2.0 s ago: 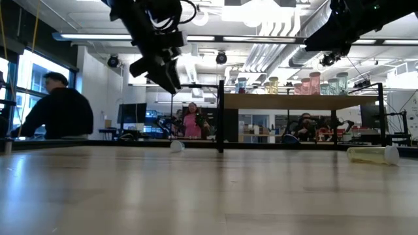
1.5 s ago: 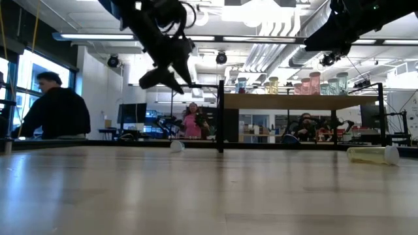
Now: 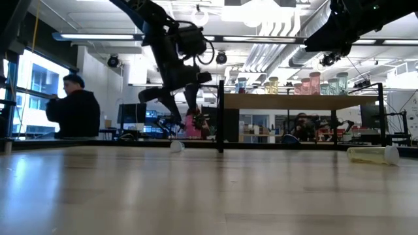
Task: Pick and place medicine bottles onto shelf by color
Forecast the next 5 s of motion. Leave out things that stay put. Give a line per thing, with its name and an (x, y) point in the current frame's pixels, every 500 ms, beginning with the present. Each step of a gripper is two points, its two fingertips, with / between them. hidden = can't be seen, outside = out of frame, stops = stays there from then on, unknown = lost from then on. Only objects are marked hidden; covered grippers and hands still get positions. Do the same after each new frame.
blue medicine bottle: (178, 146) (178, 146) (178, 146) (177, 147) (179, 147) (182, 144) (186, 129) (193, 99) (205, 87) (218, 75) (231, 64)
robot's left gripper: (193, 114)/(180, 119) (189, 127)/(175, 131) (186, 137)/(172, 140) (183, 147)/(168, 149) (178, 148)/(171, 149) (176, 147)/(171, 150) (180, 134)/(177, 135) (188, 109)/(184, 107) (210, 103)/(209, 101) (233, 74)/(235, 73) (232, 74)/(234, 73)
robot's right gripper: (304, 45)/(305, 50) (304, 45)/(305, 50) (304, 45)/(305, 50) (304, 45)/(305, 50) (304, 45)/(305, 50) (304, 45)/(305, 50) (304, 44)/(305, 49) (302, 34)/(301, 41) (285, 28)/(283, 35) (265, 23)/(263, 30) (242, 24)/(241, 30)

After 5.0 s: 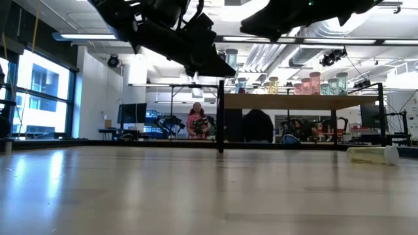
blue medicine bottle: (231, 64) (231, 64) (231, 62) (232, 60) (233, 58) (235, 56) (240, 55) (250, 54) (260, 53) (260, 60) (252, 72)
robot's left gripper: (232, 74)/(234, 73) (231, 74)/(234, 73) (233, 72)/(235, 70) (233, 69)/(236, 68) (233, 69)/(236, 68) (233, 67)/(237, 66) (232, 68)/(238, 65) (224, 67)/(230, 67) (211, 57)/(215, 55) (208, 56)/(212, 54) (207, 57)/(211, 56)
robot's right gripper: (242, 24)/(241, 30) (230, 42)/(230, 46) (229, 45)/(229, 49) (229, 47)/(229, 50) (229, 48)/(230, 50) (230, 46)/(230, 48) (241, 34)/(242, 35) (270, 13)/(272, 15) (272, 38)/(273, 40) (252, 54)/(254, 56) (243, 69)/(246, 70)

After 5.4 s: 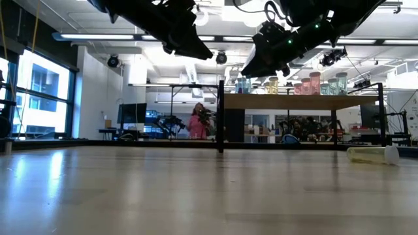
robot's left gripper: (207, 57)/(211, 56) (207, 57)/(211, 56) (207, 57)/(211, 56) (207, 57)/(211, 56) (210, 55)/(214, 53) (230, 45)/(231, 39) (251, 30)/(253, 26) (265, 61)/(268, 61) (248, 66)/(251, 68) (242, 73)/(245, 77) (231, 71)/(234, 78)
robot's right gripper: (242, 74)/(245, 76) (242, 74)/(245, 76) (241, 72)/(246, 75) (241, 69)/(245, 71) (246, 54)/(249, 56) (269, 36)/(271, 41) (293, 40)/(293, 47) (301, 37)/(303, 46) (337, 83)/(341, 91) (356, 111)/(362, 116) (364, 138)/(370, 139)

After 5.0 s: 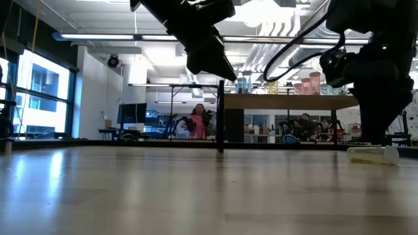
yellow medicine bottle: (372, 155) (372, 155) (342, 134) (312, 113) (287, 85) (275, 68) (266, 61) (256, 52) stops
robot's left gripper: (231, 71)/(234, 78) (228, 72)/(230, 80) (219, 84)/(219, 92) (213, 104)/(213, 101) (230, 86)/(234, 69) (244, 73)/(250, 54) (250, 65)/(257, 46) (252, 63)/(258, 44) (253, 61)/(258, 43) (254, 58)/(257, 47) (253, 58)/(256, 49)
robot's right gripper: (364, 138)/(370, 139) (372, 161)/(378, 160) (371, 162)/(373, 162) (326, 136)/(325, 136) (287, 91)/(284, 91) (282, 78)/(278, 75) (271, 70)/(266, 66) (260, 61)/(256, 56) (260, 60)/(255, 56) (259, 60)/(255, 55) (260, 62)/(252, 52)

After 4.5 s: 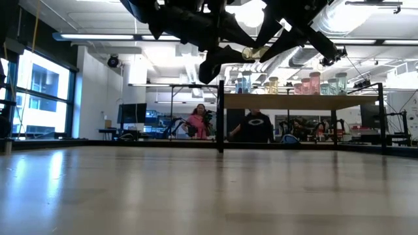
yellow medicine bottle: (256, 54) (257, 53) (252, 60) (248, 67) (260, 41) (267, 20) (267, 10) (267, 8) (267, 7) (268, 6) (278, 13)
robot's left gripper: (254, 58)/(257, 47) (253, 58)/(256, 49) (248, 67)/(251, 59) (243, 71)/(247, 67) (256, 48)/(260, 43) (265, 25)/(268, 20) (266, 16)/(269, 11) (265, 9)/(269, 5) (264, 13)/(268, 9) (264, 13)/(268, 9) (256, 24)/(263, 20)
robot's right gripper: (259, 60)/(255, 55) (260, 62)/(252, 52) (260, 57)/(253, 46) (266, 34)/(263, 24) (270, 13)/(269, 13) outside/(269, 2) outside outside (265, 1)/(263, 6) outside/(263, 5) outside/(276, 3)

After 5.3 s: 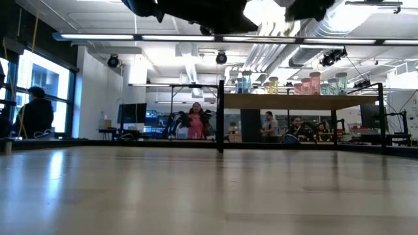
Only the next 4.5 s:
yellow medicine bottle: (291, 23) (287, 56) (281, 78) (280, 84) stops
robot's left gripper: (248, 28)/(256, 27) (239, 13)/(245, 10) (235, 15)/(240, 10) (235, 15)/(240, 10) (235, 15)/(240, 10) (235, 15)/(240, 11) (235, 15)/(240, 11) (235, 15)/(240, 11) (227, 16)/(231, 11) (205, 33)/(208, 25)
robot's right gripper: (285, 16)/(285, 19) (283, 52)/(284, 54) (277, 75)/(279, 76) (275, 81)/(277, 82) (276, 82)/(278, 82) (275, 81)/(279, 83) (275, 78)/(279, 80) (279, 63)/(283, 65) (282, 44)/(285, 47) (297, 42)/(295, 48)

